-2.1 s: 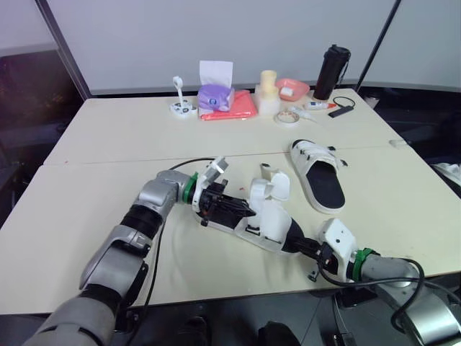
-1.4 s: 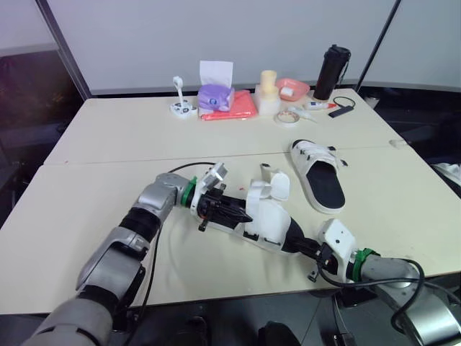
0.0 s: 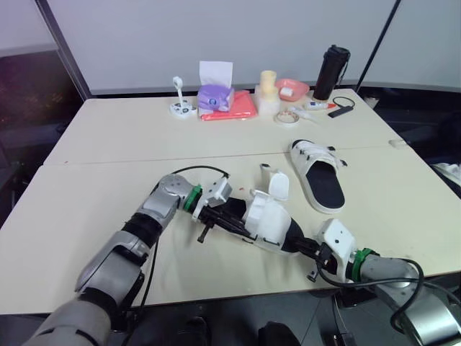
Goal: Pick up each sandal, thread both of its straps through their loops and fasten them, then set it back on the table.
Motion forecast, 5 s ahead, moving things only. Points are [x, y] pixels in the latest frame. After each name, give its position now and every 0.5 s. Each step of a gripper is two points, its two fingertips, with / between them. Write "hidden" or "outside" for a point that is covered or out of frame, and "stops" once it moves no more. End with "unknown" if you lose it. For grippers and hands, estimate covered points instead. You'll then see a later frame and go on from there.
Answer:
left gripper: [255, 239]/[256, 236] [242, 241]/[250, 210] [228, 263]/[234, 232] [240, 263]/[242, 232] [248, 256]/[248, 241] [252, 247]/[252, 243] [252, 236]/[252, 231] [253, 224]/[253, 218] [258, 211]/[257, 204] [265, 210]/[264, 203] [269, 219]/[269, 213]

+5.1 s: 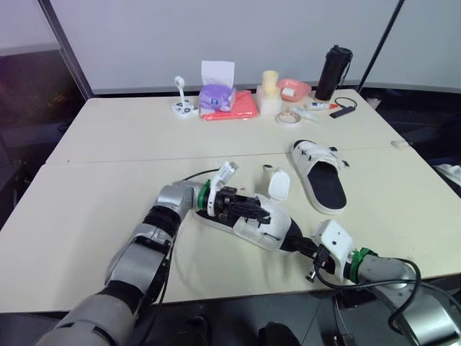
white sandal with black insole: [251, 218] [251, 218] [251, 218] [251, 218] [249, 219] [247, 220] [246, 221] [243, 222] [239, 225] stops
left gripper: [270, 221]/[269, 215] [278, 203]/[274, 192] [277, 171]/[270, 167] [278, 198]/[271, 190] [273, 200]/[266, 191] [268, 201]/[262, 193] [266, 200]/[261, 193] [263, 197]/[259, 194] [256, 199]/[252, 194] [255, 203]/[247, 189] [255, 201]/[247, 188]

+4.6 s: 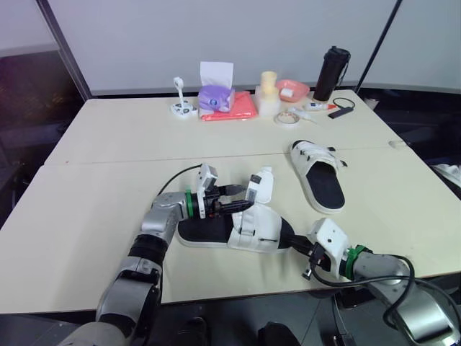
left gripper: [254, 203]/[246, 188] [255, 201]/[248, 188] [255, 198]/[250, 188] [257, 195]/[253, 189] [254, 189]/[251, 186] [250, 184]/[247, 183] [247, 192]/[243, 188] [244, 196]/[235, 187] [243, 193]/[232, 177] [250, 202]/[241, 178] [254, 190]/[248, 176]

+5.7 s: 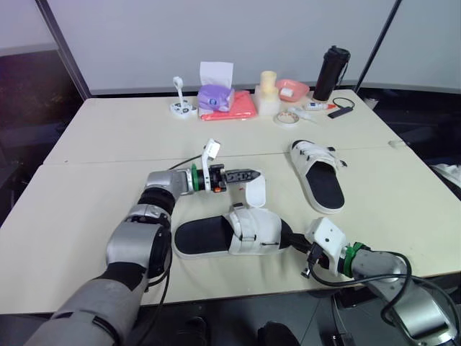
left gripper: [261, 174]/[256, 172] [276, 156]/[272, 155] [284, 149]/[280, 149] [279, 167]/[276, 166] [284, 182]/[282, 180] [274, 247]/[275, 244] [261, 246]/[266, 229] [248, 245]/[258, 214] [255, 254]/[258, 220] [274, 270]/[265, 239] [279, 265]/[273, 256]

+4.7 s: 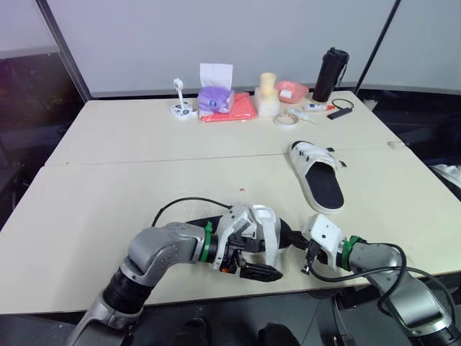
left gripper: [282, 276]/[268, 247] [278, 256]/[276, 253] [280, 230]/[277, 228] [280, 220]/[277, 218] [278, 216]/[275, 214] [275, 219]/[272, 218] [273, 225]/[271, 223] [273, 233]/[271, 231] [275, 237]/[273, 235] [277, 241]/[275, 239] [277, 246]/[275, 244]

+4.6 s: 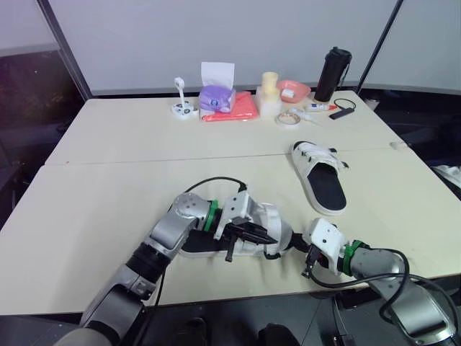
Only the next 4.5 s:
left gripper: [277, 242]/[276, 240] [277, 247]/[275, 245] [276, 252]/[275, 249] [275, 255]/[274, 253] [278, 249]/[277, 246] [275, 258]/[276, 255] [266, 240]/[264, 225] [249, 230]/[248, 200] [254, 293]/[251, 257] [279, 284]/[271, 249]

